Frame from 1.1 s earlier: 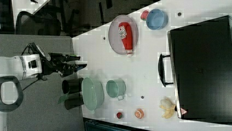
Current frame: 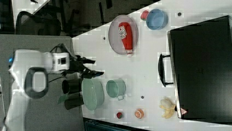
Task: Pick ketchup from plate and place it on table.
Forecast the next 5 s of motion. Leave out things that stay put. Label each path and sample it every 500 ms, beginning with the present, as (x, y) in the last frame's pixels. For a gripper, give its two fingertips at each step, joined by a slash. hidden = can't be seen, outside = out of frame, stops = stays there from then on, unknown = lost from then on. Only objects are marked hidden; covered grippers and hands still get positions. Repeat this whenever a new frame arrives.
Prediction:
red ketchup bottle: (126, 37) (126, 37) (126, 37) (126, 37) (126, 36) (126, 35) (125, 33) (112, 42) (111, 51) (123, 61) (135, 71)
black robot gripper: (95, 62)/(104, 73) (106, 59)/(113, 63) (116, 54)/(121, 54) (125, 46)/(129, 46) (126, 41)/(130, 42) (126, 37)/(130, 38) (126, 34)/(130, 34) (113, 42)/(118, 42) (112, 52)/(116, 53) (124, 63)/(128, 64) (136, 75)/(140, 75)

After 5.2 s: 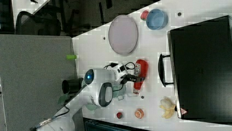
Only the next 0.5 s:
black robot gripper: (141, 79)/(145, 79) (135, 75)/(140, 73)

